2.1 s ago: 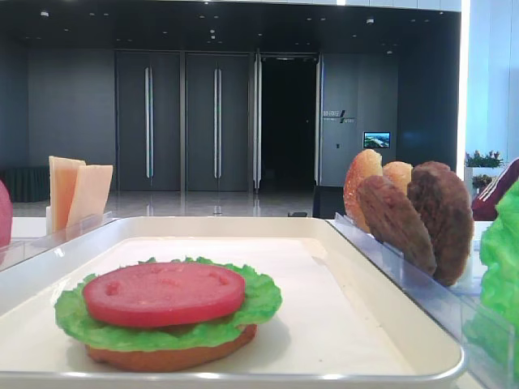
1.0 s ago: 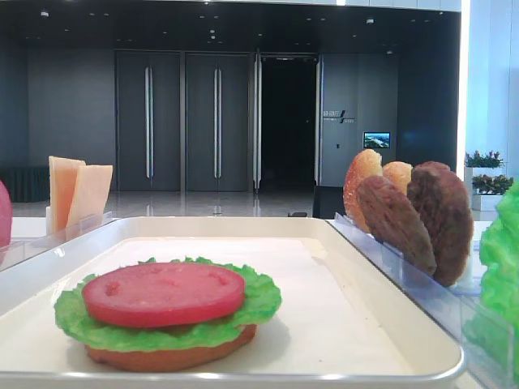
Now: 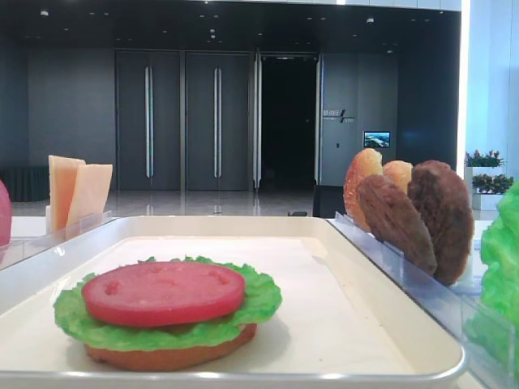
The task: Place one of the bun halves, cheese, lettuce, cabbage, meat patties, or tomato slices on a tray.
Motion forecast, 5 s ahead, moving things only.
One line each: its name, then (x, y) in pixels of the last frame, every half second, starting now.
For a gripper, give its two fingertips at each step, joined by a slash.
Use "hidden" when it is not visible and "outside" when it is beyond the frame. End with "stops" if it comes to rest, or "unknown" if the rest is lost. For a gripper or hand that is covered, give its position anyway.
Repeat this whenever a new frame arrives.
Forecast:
brown meat patty: (396, 228) (396, 228) (396, 228) (396, 228) (396, 228) (396, 228) (396, 228) (396, 227) (396, 208) (373, 109) (312, 37)
robot's right gripper: outside outside (426, 66)/(496, 74) (318, 81)/(388, 96) (321, 141)/(387, 149) (320, 173)/(386, 178) (335, 206)/(397, 205) (368, 228)/(394, 225) (377, 209)/(396, 207) (365, 100)/(382, 102) outside/(318, 8)

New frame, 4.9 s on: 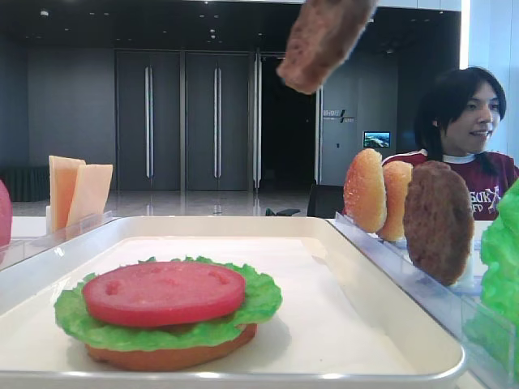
brown meat patty: (329, 33) (221, 57) (157, 143) (157, 181) (153, 212) (144, 232) (151, 245) (163, 269) (168, 274) stops
robot's right gripper: (323, 3)/(342, 13) (214, 30)/(232, 51) (168, 111)/(185, 133) (147, 167)/(163, 187) (165, 172)/(180, 192) (154, 193)/(169, 213) (162, 215)/(178, 237) (173, 171)/(224, 225) (274, 95)/(322, 134) outside outside

